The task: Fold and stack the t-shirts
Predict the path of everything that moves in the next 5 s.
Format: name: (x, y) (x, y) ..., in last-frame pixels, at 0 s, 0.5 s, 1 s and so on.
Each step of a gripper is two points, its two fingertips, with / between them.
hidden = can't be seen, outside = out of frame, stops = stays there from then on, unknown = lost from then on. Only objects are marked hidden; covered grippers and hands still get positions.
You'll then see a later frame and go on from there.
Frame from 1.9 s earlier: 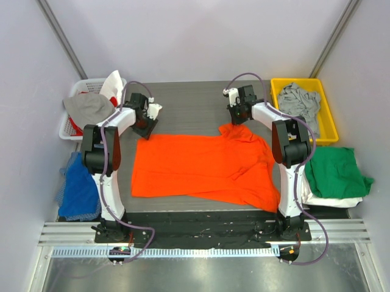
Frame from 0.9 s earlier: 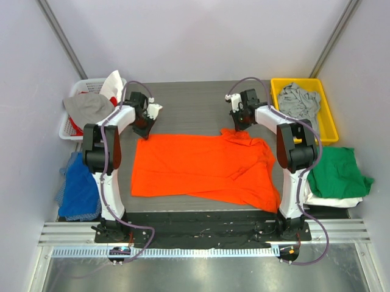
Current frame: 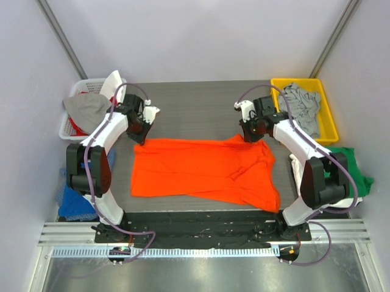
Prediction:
orange t-shirt: (208, 169) (209, 175) (209, 177) stops
robot's left gripper: (143, 143)/(143, 144) (141, 155)/(142, 155) (140, 162)/(140, 162) (139, 163)/(140, 163) (138, 165)/(139, 165) (138, 166)/(139, 167) (140, 164)/(141, 165) stops
robot's right gripper: (246, 140)/(246, 140) (247, 152)/(247, 152) (248, 162)/(248, 162) (249, 166)/(249, 166) (250, 167)/(250, 167) (252, 170)/(252, 170) (252, 173)/(252, 173) (248, 176)/(248, 176) (246, 175)/(246, 175) (245, 169)/(245, 169) (246, 171)/(246, 171)

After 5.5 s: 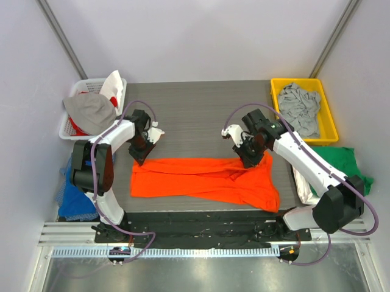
robot's right gripper: (245, 166)/(245, 166) (247, 176)/(247, 176) (246, 181)/(248, 178) (247, 183)/(250, 177) (242, 182)/(246, 175) (240, 182)/(243, 176) (237, 180)/(239, 177) (235, 181)/(235, 181) (235, 188)/(235, 188) (234, 196)/(234, 194) (239, 195)/(241, 186)

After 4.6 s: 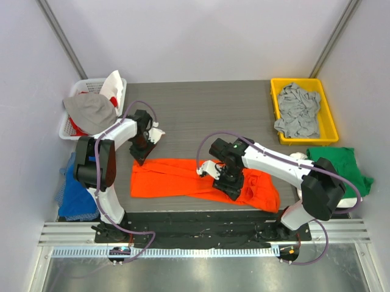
robot's left gripper: (141, 164)/(142, 165) (141, 163)/(142, 164) (141, 163)/(142, 164) (141, 166)/(141, 167) (141, 167)/(142, 167) (137, 178)/(138, 179) (135, 185)/(136, 186) (142, 168)/(144, 170) (146, 174)/(147, 175) (143, 189)/(144, 190) (145, 181)/(146, 183)
robot's right gripper: (233, 199)/(234, 193) (243, 195)/(245, 187) (248, 191)/(250, 183) (250, 188)/(252, 181) (251, 189)/(253, 182) (251, 188)/(253, 182) (252, 189)/(254, 183) (251, 188)/(253, 181) (251, 188)/(254, 180) (252, 189)/(255, 181) (253, 185)/(256, 177)

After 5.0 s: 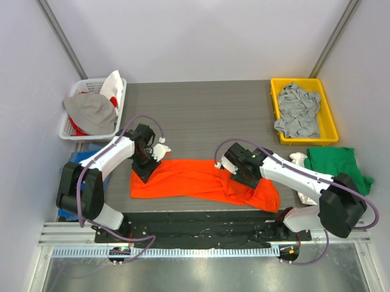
orange t-shirt: (208, 181) (208, 181) (208, 181) (208, 181) (208, 181) (208, 181) (208, 181) (208, 181) (208, 181) (208, 180) (206, 168)
robot's left gripper: (145, 181)/(146, 182) (147, 180)/(148, 181) (146, 180)/(148, 181) (147, 178)/(148, 180) (146, 179)/(148, 180) (147, 178)/(148, 179) (147, 177)/(148, 178) (147, 177)/(148, 178) (147, 177)/(148, 178) (146, 176)/(147, 177) (145, 169)/(146, 170)
robot's right gripper: (253, 185)/(256, 177) (252, 186)/(256, 178) (252, 189)/(255, 181) (252, 191)/(254, 183) (253, 189)/(253, 188) (259, 191)/(259, 191) (263, 197)/(263, 196) (260, 196)/(261, 190) (252, 174)/(254, 168) (252, 172)/(255, 167) (251, 158)/(253, 153)

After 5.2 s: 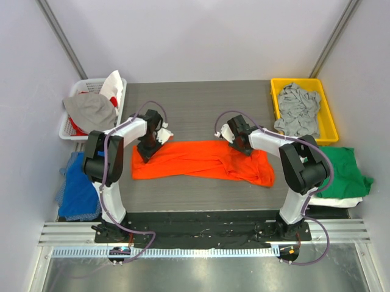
robot's left gripper: (145, 161)/(146, 162) (144, 152)/(145, 152) (140, 148)/(141, 149) (138, 148)/(140, 149) (139, 150)/(143, 154) (138, 153)/(142, 156) (139, 154)/(143, 157) (144, 148)/(148, 151) (146, 149)/(149, 151) (146, 149)/(149, 152) (141, 150)/(147, 155)
robot's right gripper: (249, 152)/(252, 147) (252, 149)/(254, 144) (255, 150)/(258, 146) (256, 151)/(259, 146) (256, 152)/(260, 145) (256, 152)/(261, 145) (256, 152)/(261, 145) (256, 152)/(261, 145) (251, 158)/(257, 150) (252, 164)/(257, 155) (252, 166)/(257, 157)

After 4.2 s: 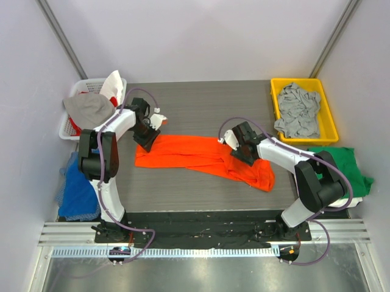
robot's left gripper: (146, 148)/(149, 151) (144, 151)/(148, 153) (139, 150)/(146, 157) (140, 151)/(146, 157) (143, 154)/(144, 155) (144, 150)/(144, 150) (143, 136)/(143, 136) (143, 140)/(143, 140) (141, 150)/(143, 152) (140, 145)/(146, 151) (143, 141)/(148, 145)
robot's right gripper: (250, 161)/(255, 152) (252, 166)/(257, 157) (252, 168)/(257, 159) (253, 168)/(257, 159) (253, 168)/(258, 159) (253, 168)/(258, 159) (254, 168)/(258, 159) (254, 167)/(259, 158) (254, 167)/(259, 158) stops

